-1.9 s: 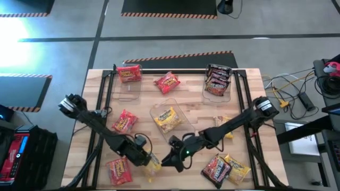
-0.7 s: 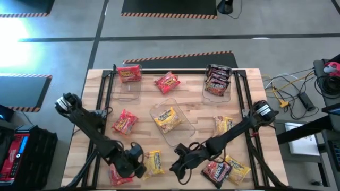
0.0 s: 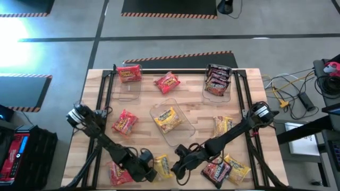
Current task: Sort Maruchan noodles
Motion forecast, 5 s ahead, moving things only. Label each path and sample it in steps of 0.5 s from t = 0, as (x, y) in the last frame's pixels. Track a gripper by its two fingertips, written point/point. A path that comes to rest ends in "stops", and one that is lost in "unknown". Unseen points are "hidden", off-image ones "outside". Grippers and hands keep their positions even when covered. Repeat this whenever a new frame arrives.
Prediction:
robot's left gripper: (152, 172)/(155, 175) (156, 171)/(160, 174) (157, 170)/(161, 173) (156, 170)/(159, 173) (156, 170)/(160, 173) (157, 170)/(160, 173) (156, 161)/(158, 165) (147, 162)/(150, 166) (157, 161)/(159, 165) (157, 163)/(160, 168) (155, 163)/(158, 168)
robot's right gripper: (171, 170)/(173, 167) (176, 168)/(178, 165) (174, 169)/(178, 164) (168, 168)/(171, 163) (168, 167)/(170, 163) (168, 166)/(169, 165) (171, 166)/(171, 165) (171, 165)/(171, 164) (174, 160)/(174, 159) (173, 161)/(174, 160) (170, 165)/(172, 163)

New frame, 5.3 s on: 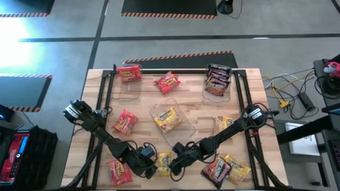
yellow noodle packet: (162, 164) (161, 165) (161, 165) (162, 163) (164, 163) (165, 162) (165, 162) (165, 162) (166, 162) stops
robot's left gripper: (154, 164)/(156, 169) (151, 165)/(154, 170) (151, 164)/(154, 168) (155, 161)/(157, 165) (158, 160)/(160, 164) (161, 160)/(162, 164) (157, 165)/(159, 169) (157, 166)/(159, 170) (156, 165)/(157, 169) (156, 164)/(157, 168) (160, 163)/(161, 167)
robot's right gripper: (169, 166)/(173, 162) (168, 164)/(171, 160) (167, 163)/(171, 159) (167, 162)/(171, 159) (170, 164)/(174, 160) (173, 162)/(176, 158) (172, 162)/(176, 158) (173, 164)/(177, 160) (172, 163)/(175, 159) (174, 166)/(178, 162) (176, 161)/(180, 156)

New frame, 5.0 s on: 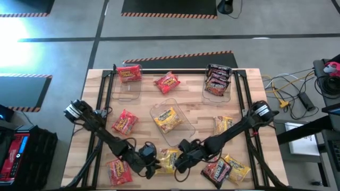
robot's left gripper: (160, 163)/(161, 167) (161, 162)/(163, 166) (160, 163)/(161, 166) (158, 163)/(160, 166) (159, 161)/(160, 165) (159, 160)/(161, 163) (160, 158)/(162, 162) (161, 158)/(163, 161) stops
robot's right gripper: (176, 161)/(180, 156) (176, 162)/(180, 157) (172, 165)/(175, 161) (172, 163)/(176, 160) (169, 158)/(173, 156) (169, 157)/(172, 154) (169, 156)/(172, 153) (169, 155)/(172, 152) (170, 155)/(172, 153) (170, 154)/(171, 154) (171, 157)/(172, 156)

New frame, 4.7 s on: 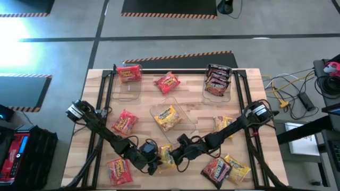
robot's right gripper: (170, 155)/(171, 154) (171, 157)/(172, 156) (171, 155)/(174, 152) (172, 156)/(175, 153) (175, 158)/(179, 155) (172, 159)/(175, 157) (170, 161)/(173, 158) (170, 161)/(172, 160) (172, 162)/(173, 161) (171, 160)/(173, 158) (169, 156)/(171, 154)

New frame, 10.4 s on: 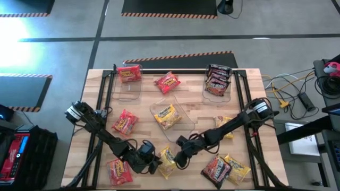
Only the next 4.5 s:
yellow noodle packet: (167, 162) (167, 162) (167, 163) (166, 163) (166, 164) (166, 165) (166, 166) (166, 167) (170, 152) (176, 129)
robot's left gripper: (157, 159)/(160, 163) (157, 159)/(159, 163) (158, 159)/(160, 162) (158, 158)/(161, 161) (159, 158)/(162, 162) (160, 153)/(162, 156) (159, 146)/(161, 150) (157, 145)/(160, 149) (155, 144)/(158, 147) (155, 137)/(158, 140)
robot's right gripper: (174, 160)/(176, 157) (172, 160)/(175, 157) (168, 162)/(171, 158) (169, 160)/(170, 158) (169, 159)/(170, 158) (169, 161)/(170, 160) (170, 163)/(170, 162) (171, 164)/(171, 164) (174, 153)/(174, 153) (180, 126)/(180, 126)

